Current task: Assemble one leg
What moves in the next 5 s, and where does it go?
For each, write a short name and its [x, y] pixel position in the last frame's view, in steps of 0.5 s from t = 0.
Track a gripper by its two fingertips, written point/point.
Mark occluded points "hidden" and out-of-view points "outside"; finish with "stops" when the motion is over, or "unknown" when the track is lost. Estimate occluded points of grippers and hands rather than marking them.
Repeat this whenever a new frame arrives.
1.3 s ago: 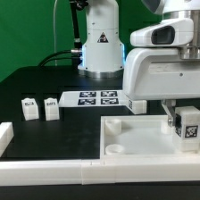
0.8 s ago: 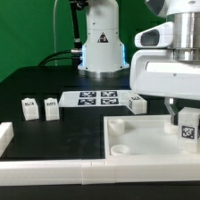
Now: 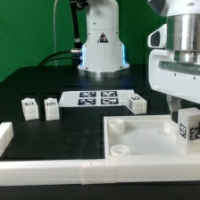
white square tabletop: [151, 140] [151, 140] [151, 140] [151, 140] [151, 140] [150, 139] [149, 138] [149, 138] [149, 138] [149, 138] [147, 133]
gripper: [184, 124]/outside [173, 124]/outside [172, 126]/outside [175, 126]/outside [183, 126]/outside [186, 124]/outside [190, 123]/[198, 128] [179, 122]/outside [177, 125]/outside [173, 125]/outside [183, 126]/outside

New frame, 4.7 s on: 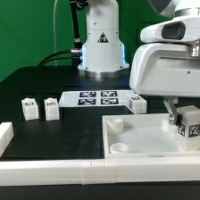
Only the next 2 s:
white table leg with tags: [189, 129] [190, 129] [184, 130] [183, 130] [189, 128]
white square tabletop: [149, 138] [149, 134] [145, 135] [144, 136] [148, 137]
gripper: [181, 125]/outside [183, 125]/outside [172, 125]/[191, 130] [168, 126]/[183, 131] [161, 123]/[191, 134]

